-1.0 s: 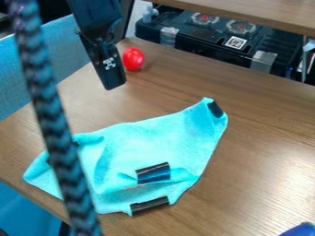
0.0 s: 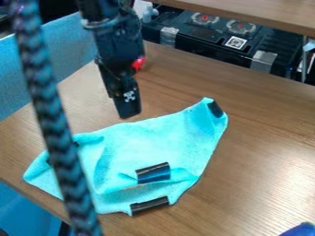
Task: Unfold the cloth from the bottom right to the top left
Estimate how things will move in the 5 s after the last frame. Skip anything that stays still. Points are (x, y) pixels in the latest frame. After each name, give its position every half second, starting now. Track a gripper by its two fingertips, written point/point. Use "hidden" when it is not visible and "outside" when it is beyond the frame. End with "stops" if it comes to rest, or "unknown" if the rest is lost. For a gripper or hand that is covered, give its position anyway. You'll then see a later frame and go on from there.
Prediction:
turquoise cloth: (134, 160) (134, 160) (134, 160) (134, 160) (134, 160) (134, 161) (134, 167) (134, 167) (132, 167) (131, 165) (127, 157)
orange toy croissant: (131, 174) (131, 174) (131, 174) (131, 174) (131, 174) (132, 176) (135, 182) stops
black robot gripper: (130, 116)/(114, 96) (143, 146)/(125, 125) (153, 172)/(134, 147) (156, 182)/(138, 157) (156, 186)/(140, 164) (156, 186)/(144, 171) (155, 183)/(150, 178) (152, 179)/(147, 174) (138, 148)/(133, 144) (122, 132)/(118, 127) (111, 113)/(107, 109)

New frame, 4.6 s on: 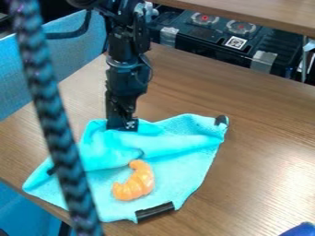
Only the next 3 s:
turquoise cloth: (130, 165) (126, 155) (124, 148) (124, 146) (124, 143) (120, 135) (118, 131)
orange toy croissant: (135, 182) (135, 182) (135, 182) (135, 182) (135, 182) (132, 175) (130, 171)
black robot gripper: (118, 130)/(115, 126) (109, 109)/(105, 105) (102, 95)/(99, 91) (101, 91)/(98, 87) (100, 87)/(97, 84) (98, 78)/(95, 75) (97, 72)/(94, 69)

